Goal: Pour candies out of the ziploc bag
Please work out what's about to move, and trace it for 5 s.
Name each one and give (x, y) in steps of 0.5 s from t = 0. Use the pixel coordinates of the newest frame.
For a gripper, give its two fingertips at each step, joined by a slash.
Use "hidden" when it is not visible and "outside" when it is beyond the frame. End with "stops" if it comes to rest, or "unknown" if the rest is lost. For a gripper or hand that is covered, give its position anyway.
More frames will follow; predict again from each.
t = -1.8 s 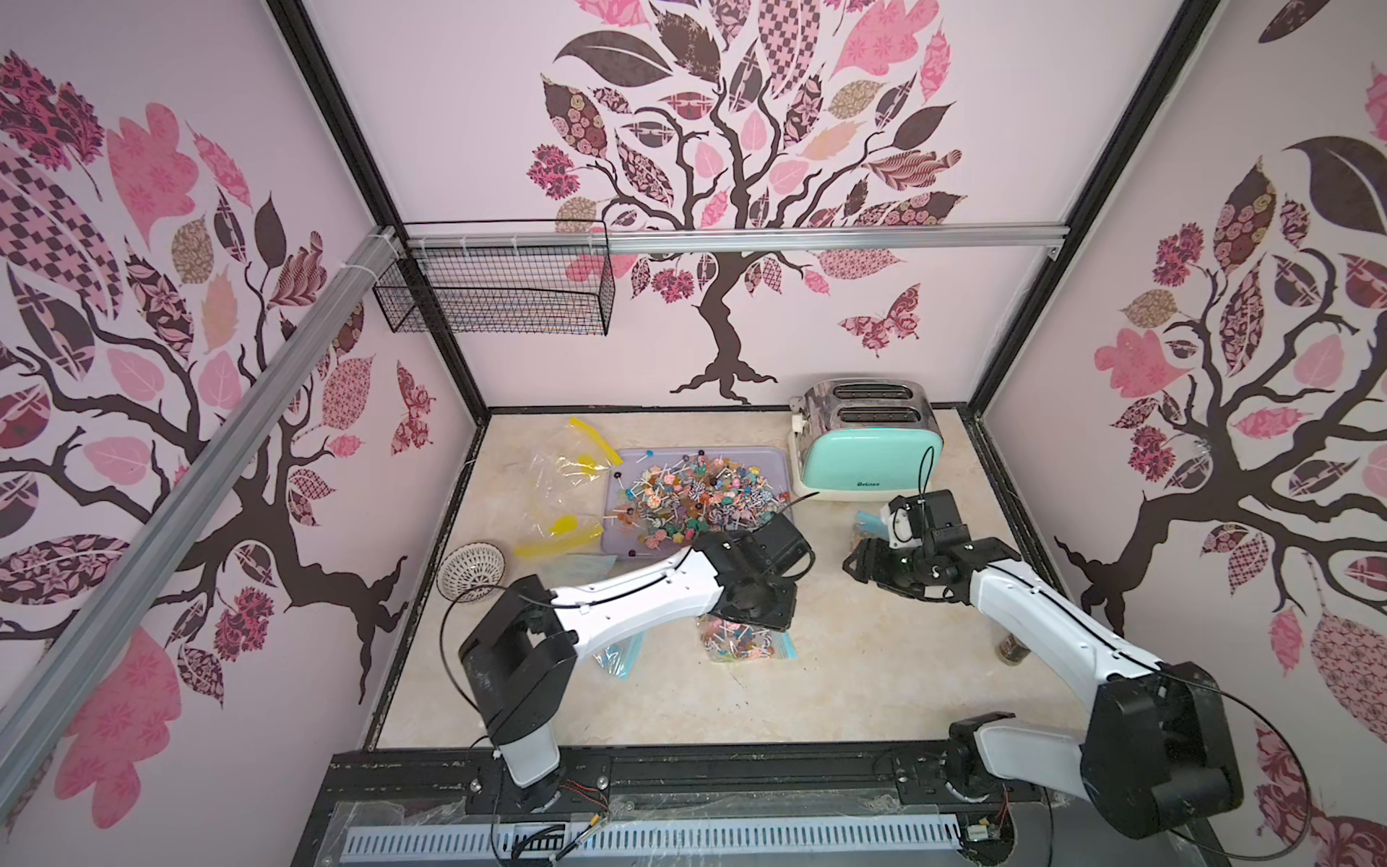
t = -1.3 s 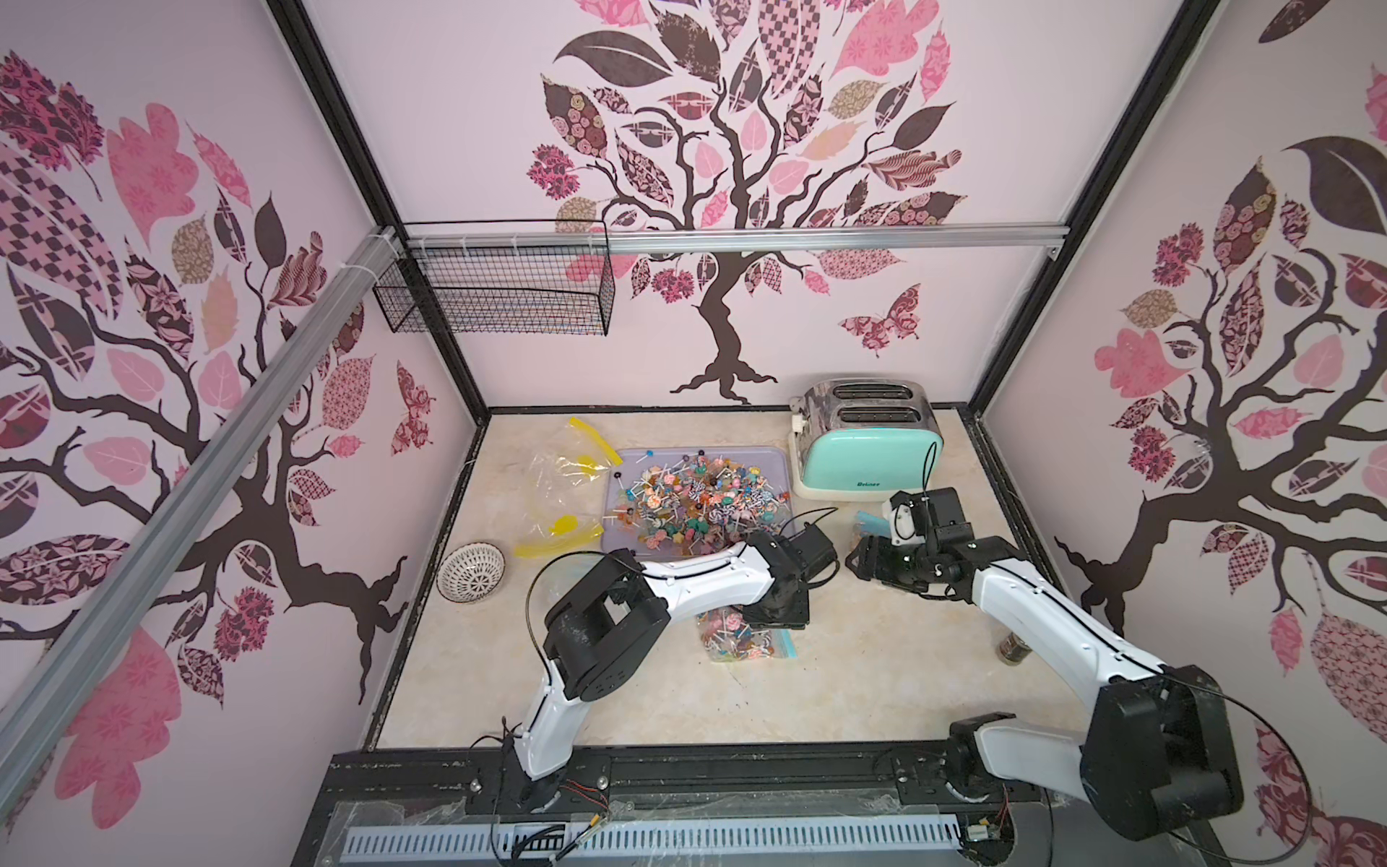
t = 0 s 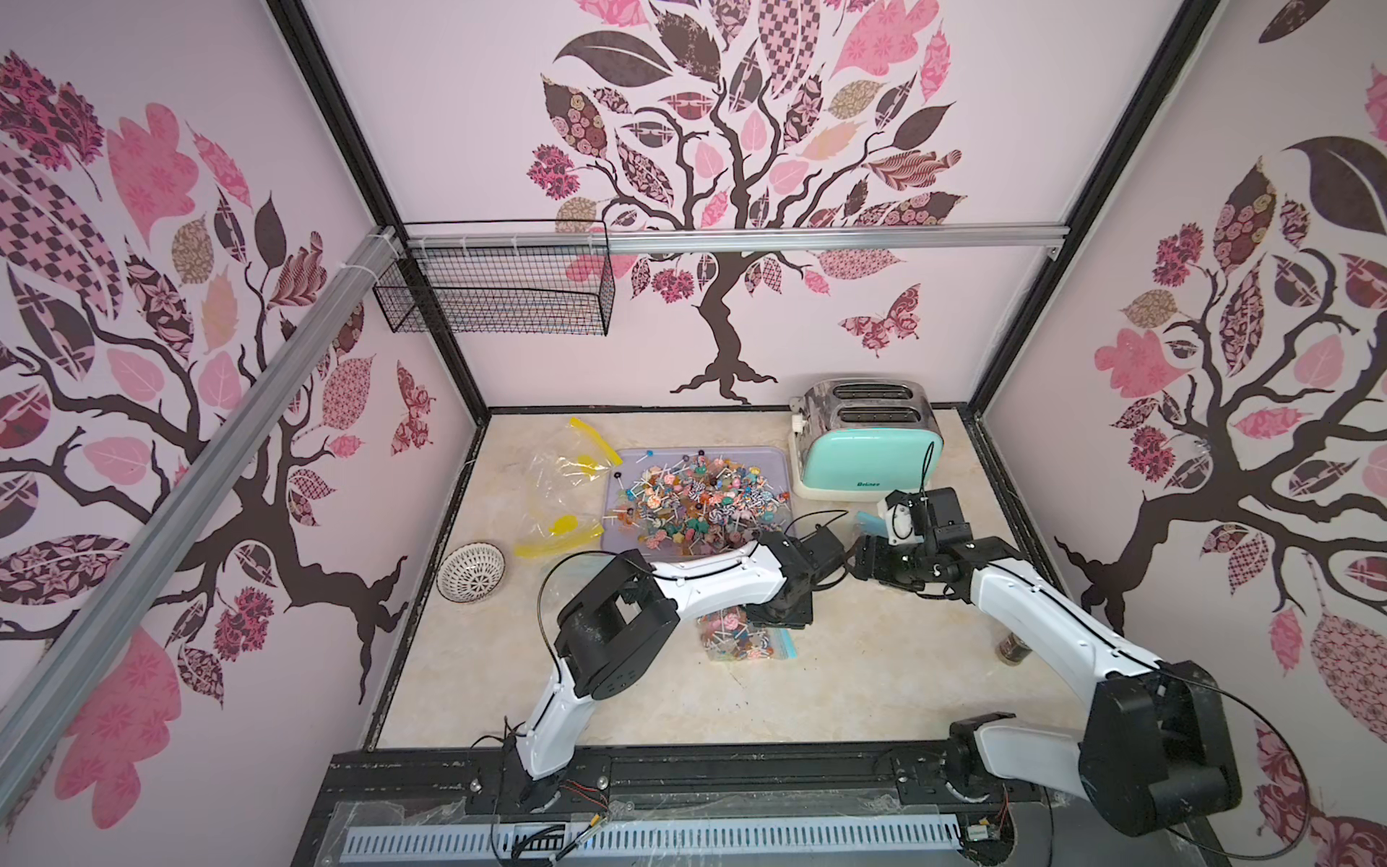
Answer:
robot's left gripper: (767, 618)/(788, 619) (766, 622)/(784, 623) (769, 622)/(780, 622) (773, 623)/(775, 623) (764, 646)/(765, 646) (773, 642)/(774, 642) (770, 648)/(772, 648) (772, 647)/(773, 647) (769, 646)/(771, 646) (758, 637)/(760, 637) (757, 633)/(758, 633)
robot's right gripper: (842, 561)/(872, 570) (841, 562)/(871, 570) (841, 565)/(870, 573) (840, 566)/(868, 574) (789, 617)/(809, 623) (776, 642)/(786, 647) (775, 636)/(782, 640) (773, 633)/(778, 636) (773, 635)/(773, 636) stops

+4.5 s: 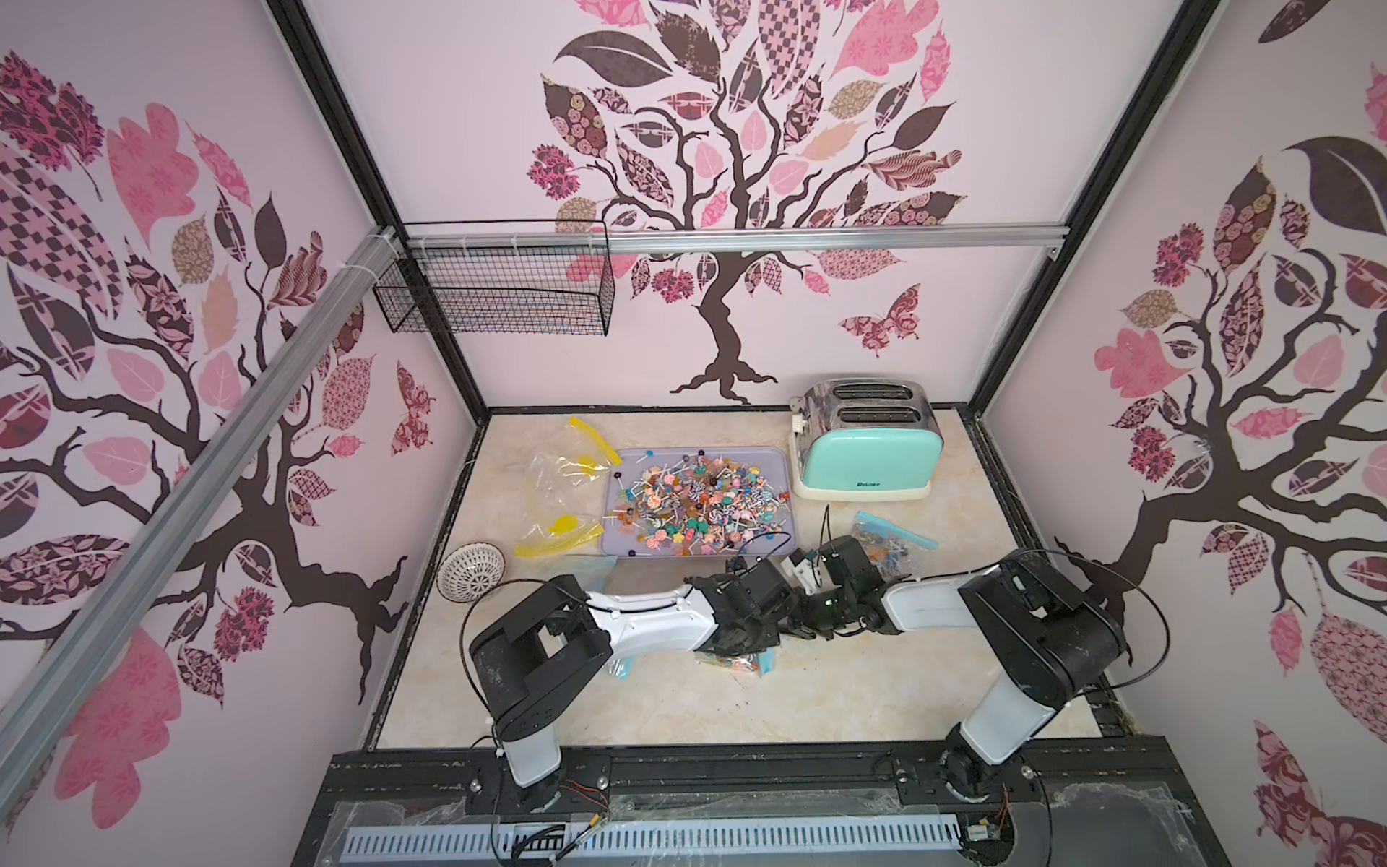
blue-zip candy bag: (739, 635) (738, 628) (742, 621) (751, 616) (752, 618) (752, 620) (752, 621) (753, 622) (757, 622) (757, 622) (744, 586)
robot's left gripper: (758, 637)/(760, 637) (757, 634)/(758, 633) (742, 624)/(743, 624) (777, 599)/(779, 599) (776, 615)/(777, 615) (780, 617)/(781, 617) (708, 591)/(761, 585) (697, 627)/(742, 614) (722, 624)/(742, 618) (730, 619)/(732, 619) (727, 609)/(729, 609)
robot's right gripper: (767, 629)/(767, 629) (772, 626)/(773, 626) (783, 625)/(783, 625) (789, 621)/(789, 621) (795, 589)/(816, 596) (765, 596)/(783, 608) (769, 608)/(775, 612) (773, 613)/(773, 613) (773, 613)/(773, 613) (773, 612)/(773, 612) (765, 580)/(765, 580)

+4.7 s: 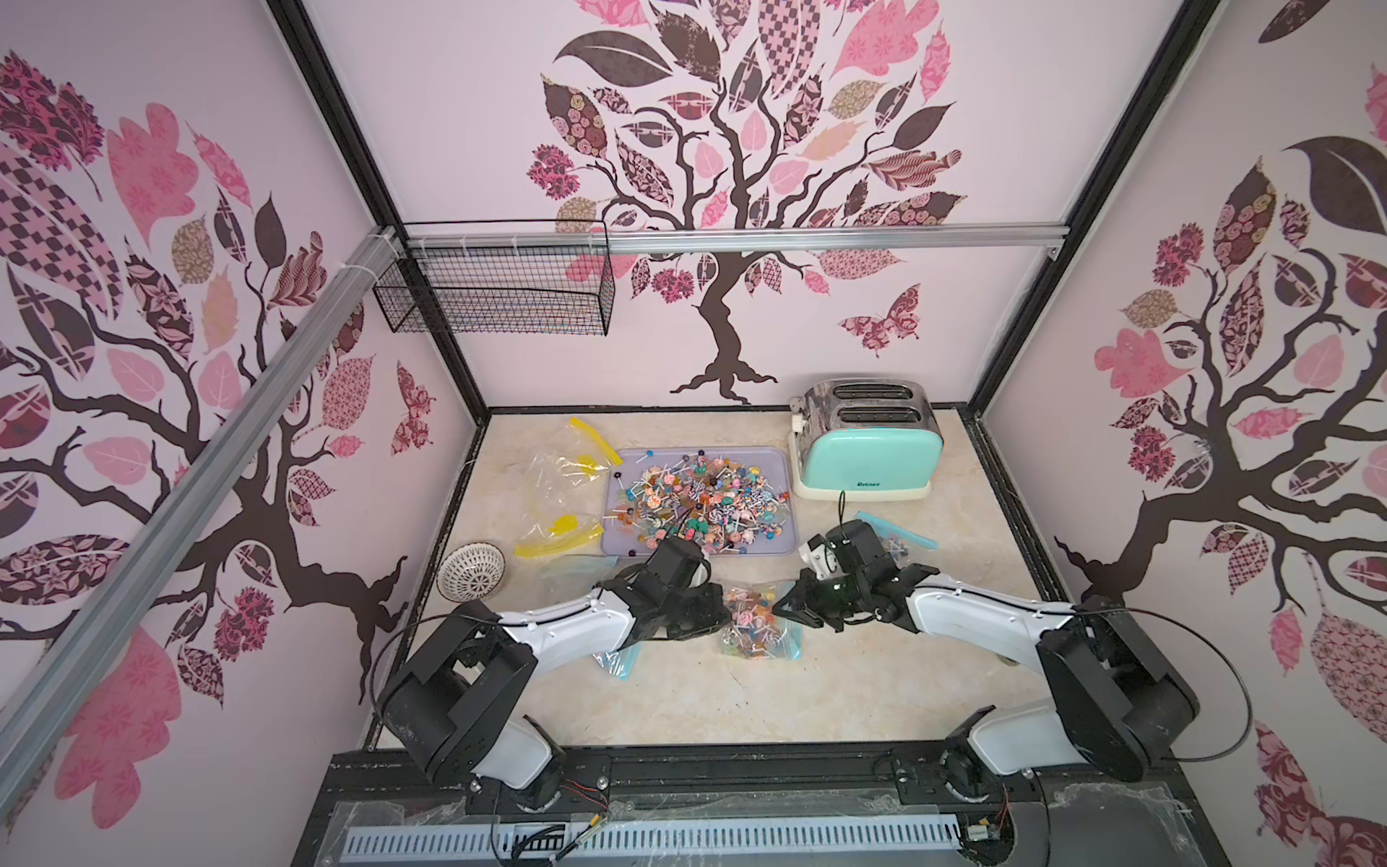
blue-zip candy bag: (756, 622) (736, 562) (706, 497) (693, 481) (689, 481) (676, 481) (665, 480) (661, 492) (675, 545) (662, 612) (659, 616)
robot's left gripper: (730, 619)/(731, 619) (727, 583)/(728, 583) (679, 491)/(681, 490) (670, 472)/(671, 471) (668, 460)/(669, 459) (653, 451)/(655, 451) (642, 441)/(644, 440) (646, 444)/(647, 444) (670, 528)/(671, 528) (621, 606)/(624, 605) (594, 604)/(650, 589)
robot's right gripper: (773, 612)/(773, 612) (758, 551)/(759, 551) (722, 470)/(723, 470) (704, 457)/(705, 457) (700, 466)/(708, 470) (699, 468)/(711, 476) (699, 471)/(713, 479) (703, 471)/(718, 480) (756, 506)/(775, 511) (803, 558)/(828, 563) (890, 564)/(920, 576)

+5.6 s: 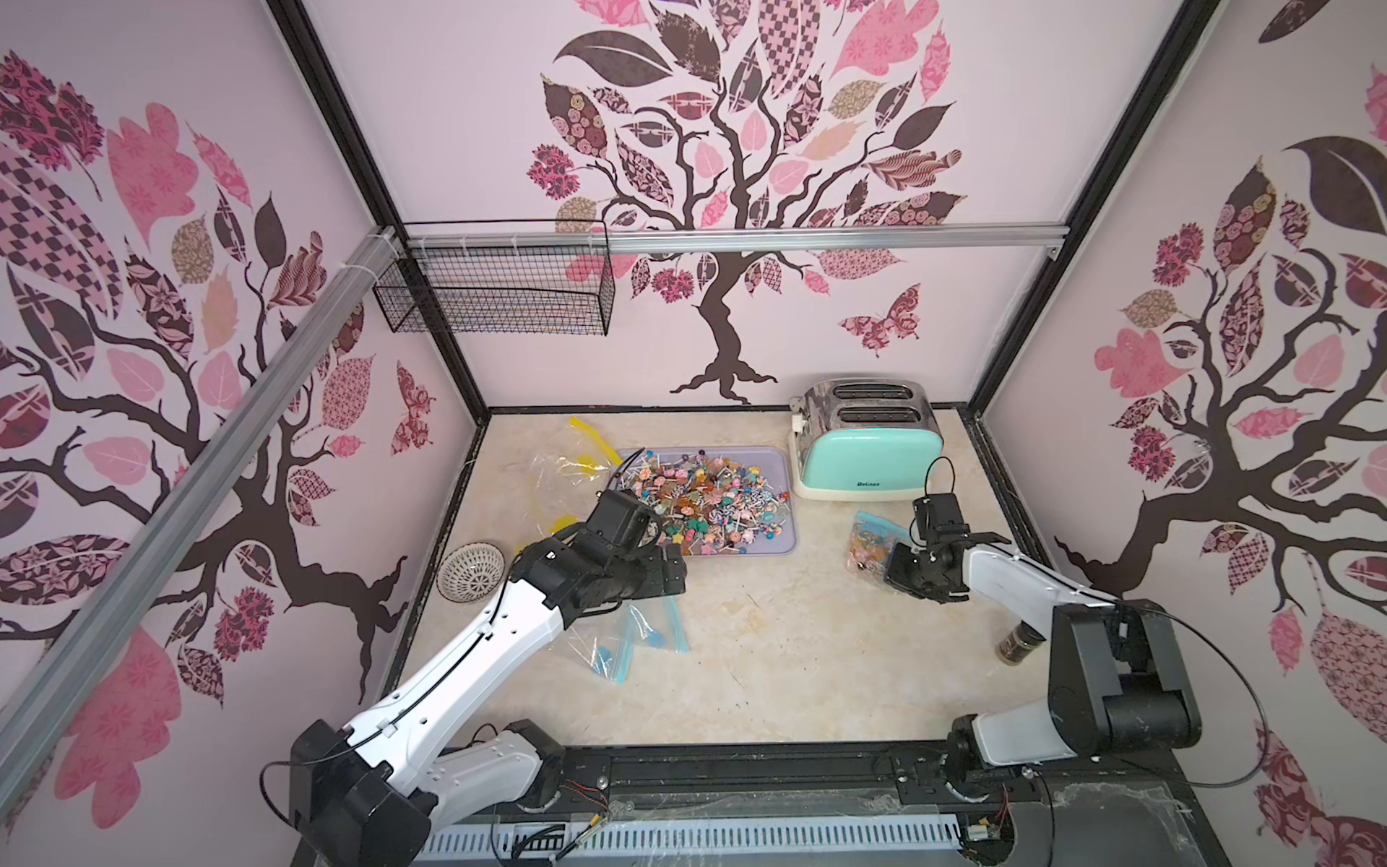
blue-zip candy bag: (884, 548) (865, 574) (801, 636) (778, 663) stops
robot's left gripper: (628, 578)/(684, 571) (619, 579)/(677, 574) (614, 584)/(673, 581) (659, 601)/(681, 602) (788, 653)/(824, 665) (797, 679)/(821, 687) (802, 679)/(822, 685) (805, 680)/(820, 685) (811, 680)/(812, 681) stops
robot's right gripper: (895, 580)/(898, 582) (851, 597)/(851, 598) (752, 662)/(753, 662) (761, 640)/(786, 645) (872, 588)/(891, 600) (862, 582)/(878, 591) (860, 584)/(876, 593) (859, 587)/(874, 595) (856, 592)/(871, 600) (813, 632)/(828, 636) (810, 649)/(822, 652)

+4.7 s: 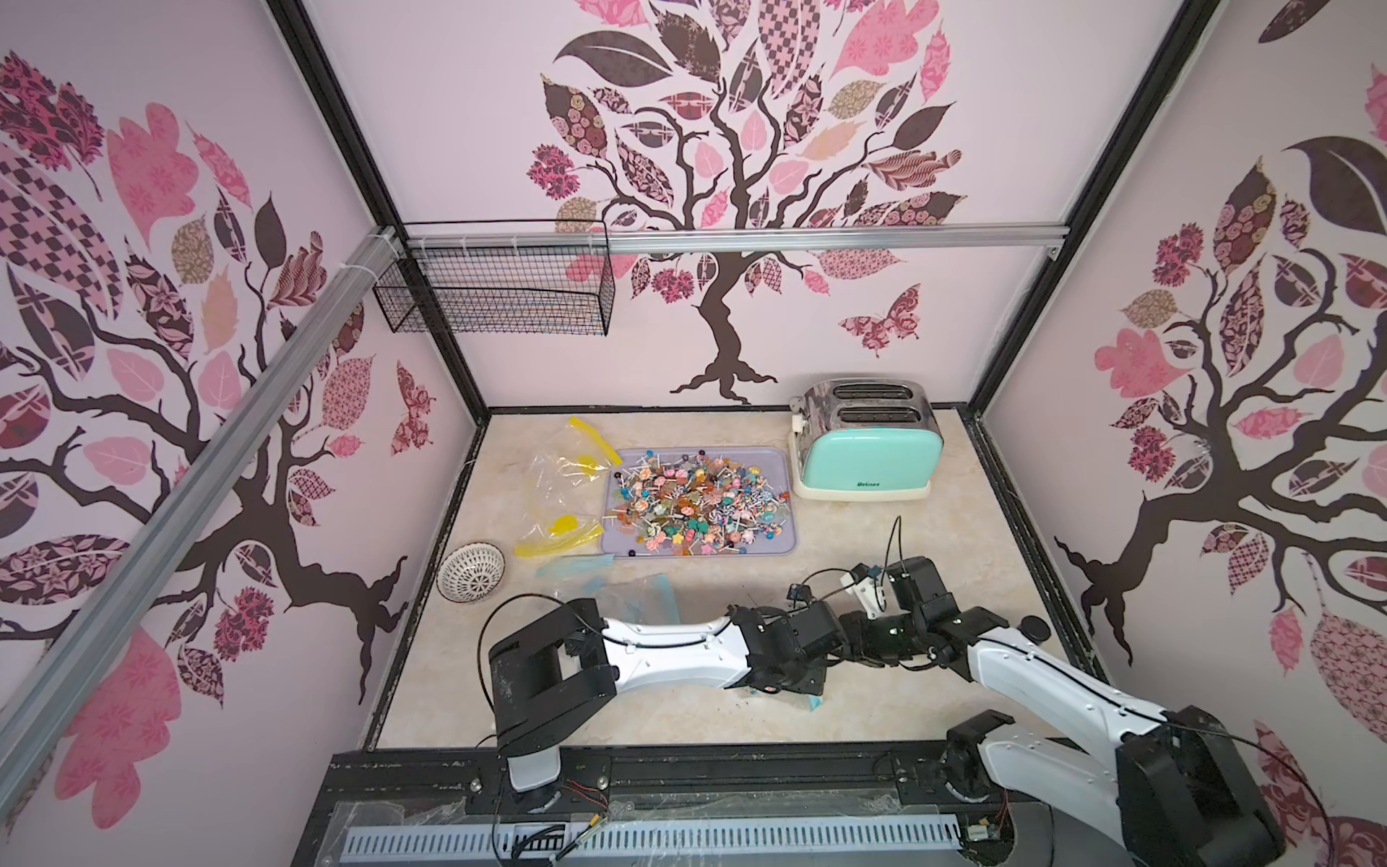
robot's left gripper: (805, 672)/(807, 673) (809, 671)/(810, 671) (809, 671)/(810, 671) (807, 670)/(809, 670) (800, 668)/(802, 668) (791, 660)/(807, 662) (804, 660)/(805, 660) (792, 664)/(794, 663) (787, 655)/(789, 655) (769, 648)/(770, 647) (812, 619)/(814, 619)
robot's right gripper: (815, 645)/(829, 650) (810, 654)/(821, 656) (808, 655)/(814, 657) (799, 652)/(803, 653) (798, 652)/(798, 652) (798, 649)/(799, 650) (801, 647)/(801, 648) (798, 651)/(799, 651) (799, 648)/(799, 648) (815, 646)/(815, 646) (821, 645)/(822, 645)

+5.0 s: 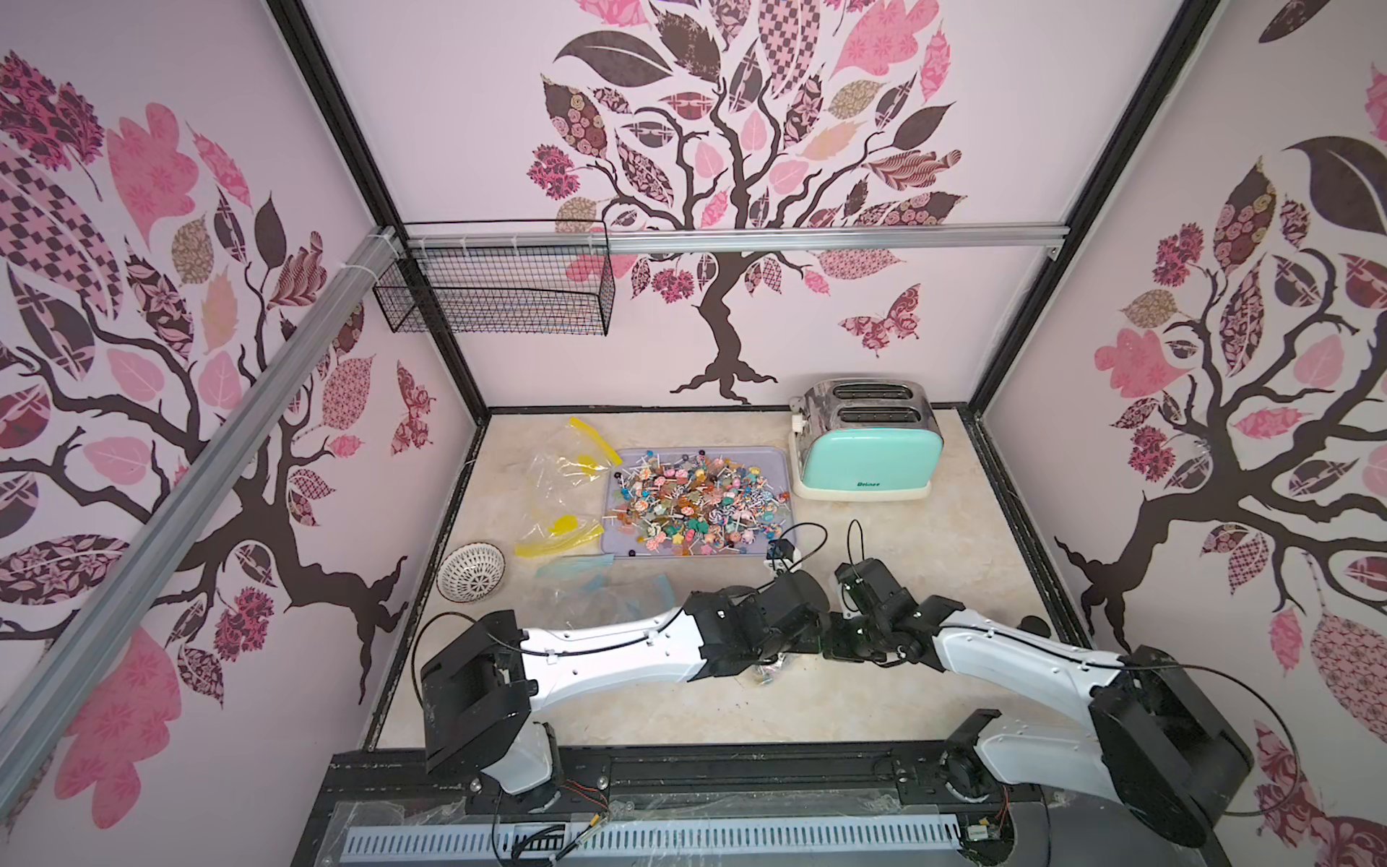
blue-zip candy bag: (784, 652) (789, 652) (792, 651) (793, 649) (793, 648) (795, 648) (788, 639) (750, 545) (723, 496) (706, 480) (702, 486)
robot's left gripper: (812, 618)/(814, 618) (812, 628)/(814, 628) (813, 637)/(815, 637) (750, 631)/(805, 634) (736, 676)/(785, 667) (766, 671)/(780, 668) (763, 655)/(764, 654) (729, 544)/(730, 543) (697, 469)/(698, 468) (700, 459)/(701, 458) (701, 454)/(703, 454)
robot's right gripper: (821, 645)/(822, 645) (832, 599)/(854, 607) (800, 620)/(820, 635) (801, 635)/(808, 641) (805, 644)/(806, 644) (806, 646)/(806, 646) (796, 631)/(796, 632) (758, 521)/(758, 521) (716, 458)/(716, 459) (711, 473)/(713, 474) (711, 479)/(723, 486)

